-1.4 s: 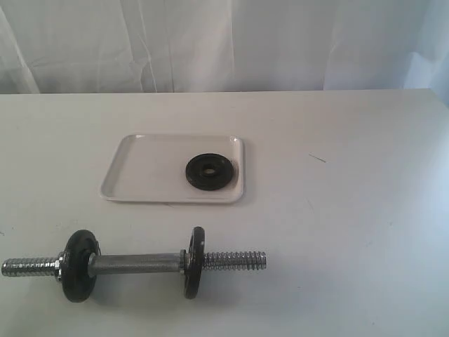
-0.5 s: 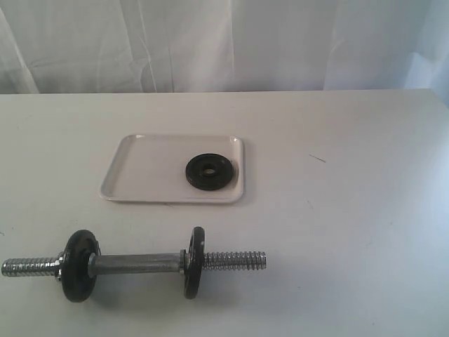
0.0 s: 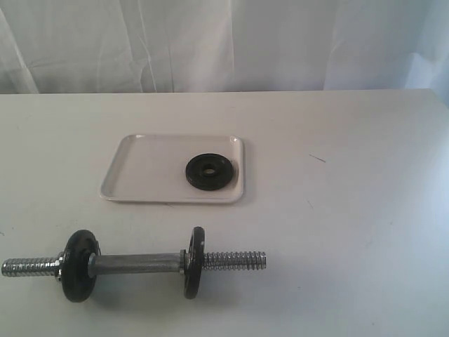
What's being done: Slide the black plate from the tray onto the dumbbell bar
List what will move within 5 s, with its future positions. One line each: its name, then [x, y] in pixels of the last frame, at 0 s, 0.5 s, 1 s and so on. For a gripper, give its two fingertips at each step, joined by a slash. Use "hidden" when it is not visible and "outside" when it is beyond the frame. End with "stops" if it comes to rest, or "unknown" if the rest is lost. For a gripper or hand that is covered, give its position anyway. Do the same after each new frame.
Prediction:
robot's left gripper: outside outside [104, 237]/[104, 241] [139, 242]/[139, 245] [137, 209]/[141, 264] [150, 225]/[152, 277] [154, 235]/[157, 285] [154, 243]/[156, 289] [154, 249]/[156, 289] [154, 257]/[155, 282] [147, 265]/[148, 291]

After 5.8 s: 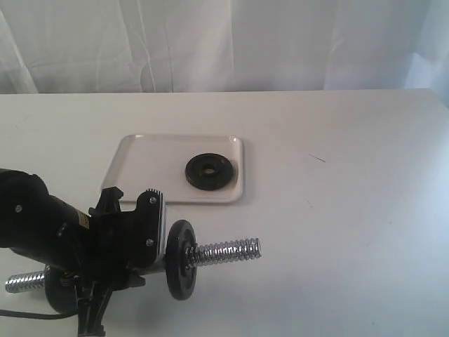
robot's right gripper: outside outside outside outside [416, 135]/[416, 135] [241, 116]/[241, 116] [186, 156]/[228, 129] [175, 157]/[224, 144] [187, 182]/[232, 165] [188, 186]/[232, 169] [190, 194]/[232, 170]

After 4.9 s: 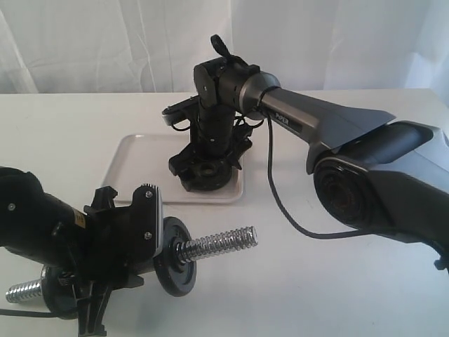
black weight plate: [208, 172] [206, 173] [205, 173] [209, 171] [220, 165] [213, 146] [242, 115] [290, 121] [313, 188] [310, 212] [296, 198]
white rectangular tray: [177, 168] [177, 168] [177, 168] [179, 168] [185, 167] stops
robot's right gripper: [190, 193]/[233, 169] [184, 198]/[228, 176] [186, 198]/[229, 176] [190, 199]/[230, 178] [201, 183]/[242, 163] [190, 157]/[234, 141] [200, 111]/[246, 109] [257, 127]/[309, 127] [279, 211]/[334, 201] [279, 210]/[321, 210] [271, 195]/[298, 211]

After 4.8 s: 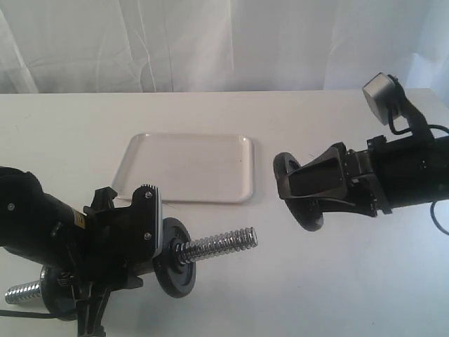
black weight plate: [298, 192] [293, 206] [281, 225] [272, 229] [259, 228] [256, 226] [254, 227] [247, 233] [235, 237] [225, 234] [212, 244]
robot's right gripper: [273, 190]/[302, 203] [269, 206]/[296, 226] [258, 219]/[285, 240] [251, 220]/[276, 245] [235, 222]/[263, 245] [231, 211]/[258, 233] [232, 224]/[259, 244] [219, 236]/[248, 250] [206, 238]/[238, 249] [200, 228]/[232, 245] [189, 238]/[222, 256]

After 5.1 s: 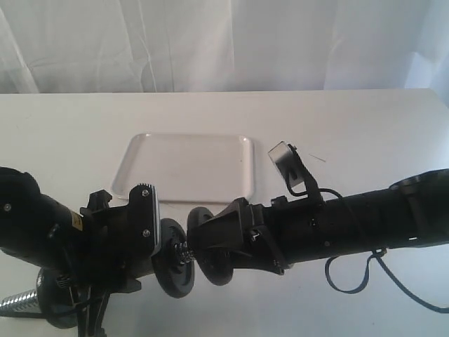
black weight plate: [210, 246] [203, 249] [196, 253] [189, 254] [184, 265] [184, 265] [184, 265] [184, 265] [185, 269] [186, 277] [186, 278]
dumbbell with threaded chrome bar: [116, 272] [114, 273] [112, 275] [112, 274] [112, 280] [112, 281] [112, 281] [112, 281] [113, 283] [115, 288] [115, 287]
robot's left gripper: [138, 258]/[141, 284] [137, 260]/[140, 286] [135, 263]/[137, 289] [136, 261]/[139, 287] [135, 266]/[138, 292] [135, 267]/[138, 293] [135, 267]/[138, 293] [135, 267]/[138, 293] [135, 267]/[138, 293] [135, 274]/[137, 300] [135, 275]/[137, 301]
robot's right gripper: [184, 242]/[217, 260] [168, 247]/[200, 267] [164, 250]/[197, 269] [169, 237]/[202, 264] [184, 222]/[213, 257] [238, 189]/[264, 228] [268, 148]/[268, 148] [273, 125]/[273, 125] [270, 118]/[270, 118] [255, 127]/[255, 127] [255, 127]/[255, 127]

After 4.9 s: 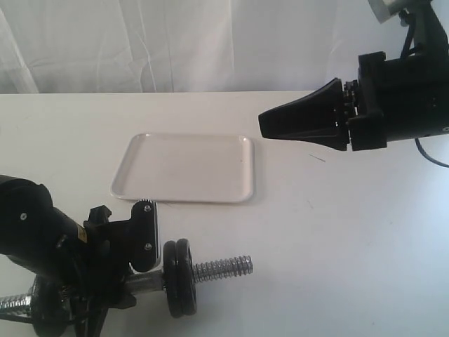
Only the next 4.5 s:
black weight plate: [186, 277] [189, 282] [189, 284] [189, 285] [189, 286] [190, 282] [192, 282] [202, 268] [215, 247] [224, 236]
dumbbell with threaded chrome bar: [115, 287] [117, 288] [117, 285] [117, 283] [116, 282] [117, 283] [120, 283] [132, 267] [149, 245] [159, 234]
robot's left gripper: [135, 274]/[137, 300] [137, 277]/[137, 303] [142, 265]/[143, 300] [139, 262]/[138, 310] [137, 265]/[137, 303] [136, 278]/[135, 309] [137, 282]/[135, 308] [148, 265]/[145, 291] [168, 235]/[167, 258] [180, 221]/[180, 244]

